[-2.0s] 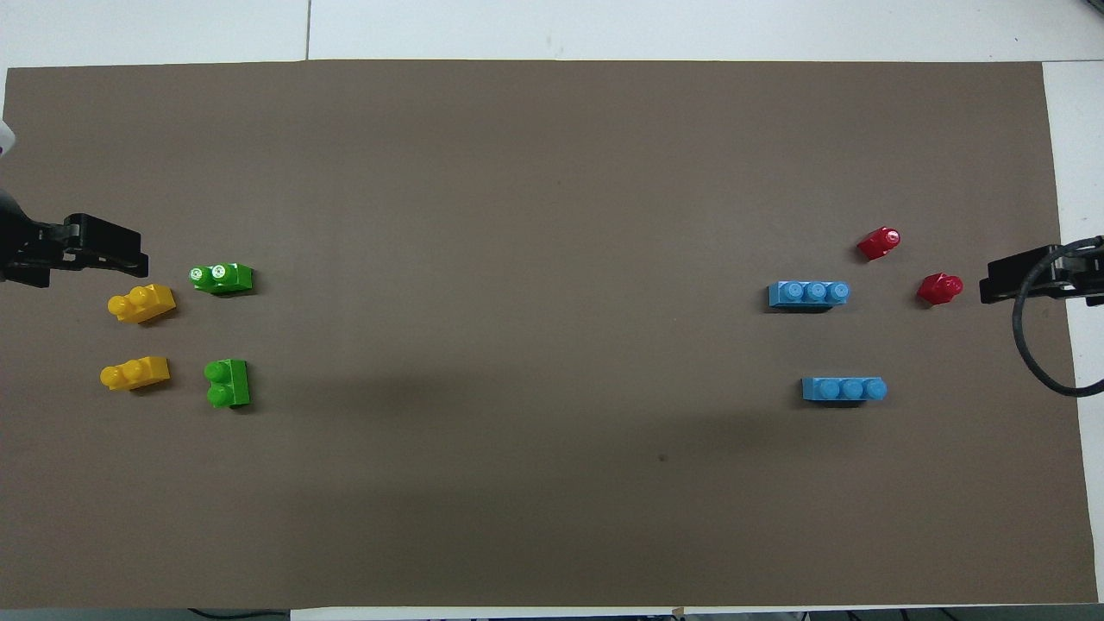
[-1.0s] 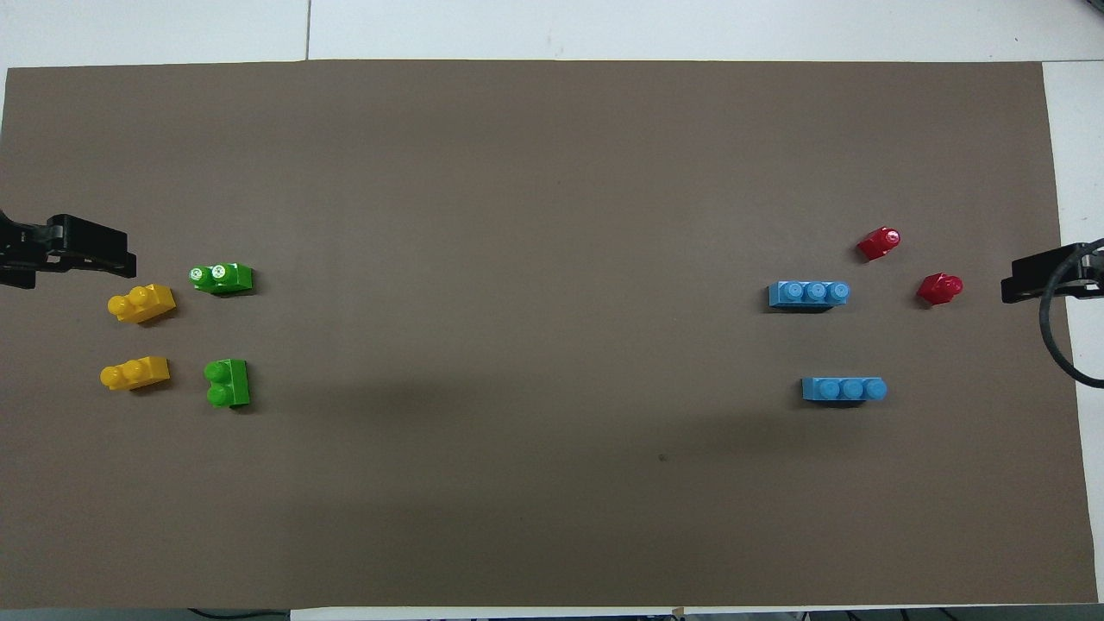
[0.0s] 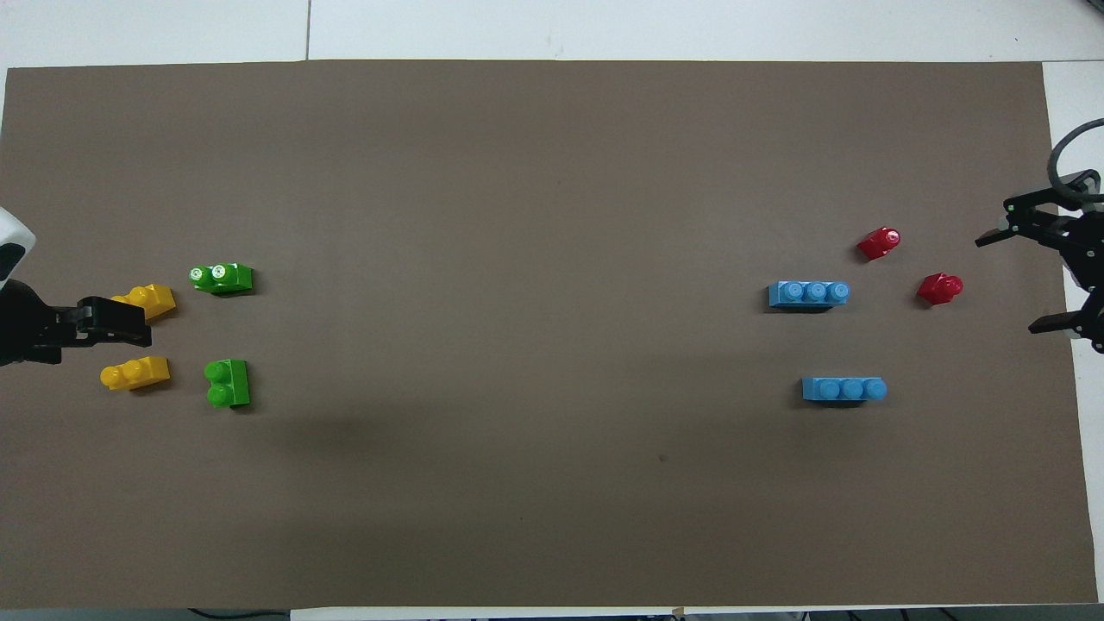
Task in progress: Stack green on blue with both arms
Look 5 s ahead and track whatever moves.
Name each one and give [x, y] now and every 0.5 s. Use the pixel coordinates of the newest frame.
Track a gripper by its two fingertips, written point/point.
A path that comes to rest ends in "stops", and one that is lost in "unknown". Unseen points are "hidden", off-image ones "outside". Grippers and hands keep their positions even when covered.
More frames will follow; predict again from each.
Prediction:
green brick: [228, 383] [228, 383] [228, 383] [228, 383] [228, 383] [228, 383] [229, 382] [215, 360] [226, 342] [255, 340] [264, 334]
long blue brick: [809, 295] [809, 295] [809, 295] [809, 295] [809, 295] [809, 295] [809, 295] [809, 295] [809, 293] [801, 267] [739, 238]
robot's left gripper: [139, 335]/[54, 351] [189, 368]/[114, 383] [218, 376]/[150, 391] [230, 374]/[175, 385] [244, 372]/[188, 382] [246, 373]/[194, 381] [241, 379]/[208, 384] [215, 349]/[191, 354] [243, 327]/[219, 337] [262, 324]/[241, 340] [264, 315]/[246, 334]
robot's right gripper: [1035, 321]/[984, 242] [984, 314]/[946, 237] [953, 298]/[938, 224] [910, 301]/[898, 231] [886, 316]/[871, 251] [864, 324]/[853, 261] [850, 322]/[841, 262] [828, 315]/[820, 256] [824, 306]/[819, 267] [822, 295]/[819, 274] [759, 223]/[759, 198]

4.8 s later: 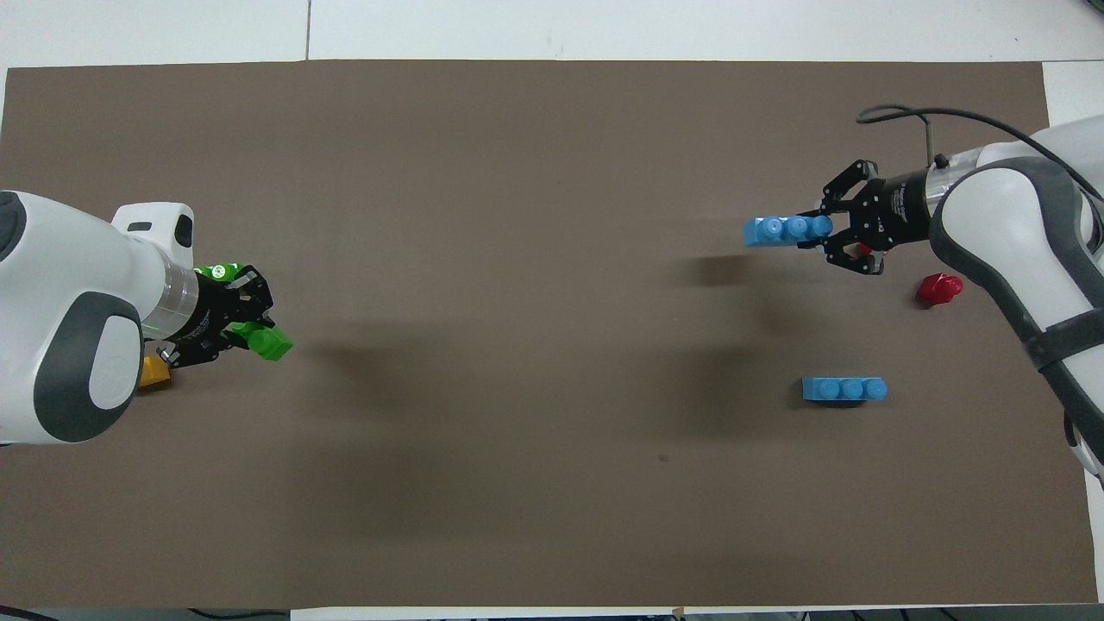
green brick: [260, 338] [273, 324] [289, 306] [302, 293] [354, 295] [423, 303] [474, 293] [503, 280] [515, 291] [521, 298] [522, 303]
long blue brick: [788, 229] [634, 257] [559, 300] [540, 327] [534, 324] stops
robot's left gripper: [264, 319]/[245, 338] [272, 302]/[258, 324] [288, 285]/[279, 310] [298, 275]/[293, 301] [345, 276]/[343, 303] [426, 292]/[424, 318] [469, 272]/[464, 296] [499, 264]/[497, 288] [505, 280]/[504, 303] [513, 282]/[513, 306] [514, 291]/[514, 315]
robot's right gripper: [801, 244]/[800, 220] [642, 245]/[640, 219] [573, 320]/[571, 296] [553, 340]/[552, 317] [548, 336]/[548, 314] stops

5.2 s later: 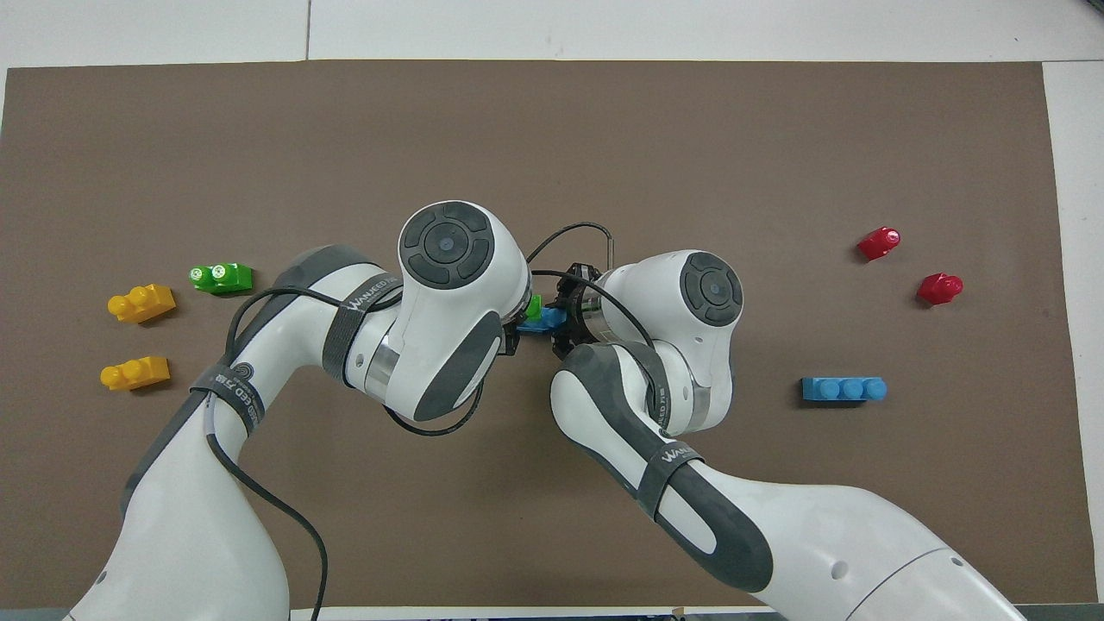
robot's left gripper: [513, 293]/[512, 317] [514, 301]/[514, 324] [502, 281]/[501, 343] [440, 241]/[432, 314] [297, 225]/[260, 305] [217, 243]/[149, 303] [182, 272]/[97, 301] [177, 275]/[92, 303] [167, 273]/[79, 293] [179, 276]/[91, 294] [178, 261]/[89, 277]
robot's right gripper: [549, 329]/[551, 308] [549, 330]/[551, 308] [550, 330]/[551, 308] [563, 340]/[566, 300] [582, 333]/[587, 285] [696, 298]/[685, 234] [835, 289]/[785, 232] [965, 296]/[880, 275] [1012, 314]/[922, 309] [1038, 312]/[943, 308] [1047, 307]/[951, 303]

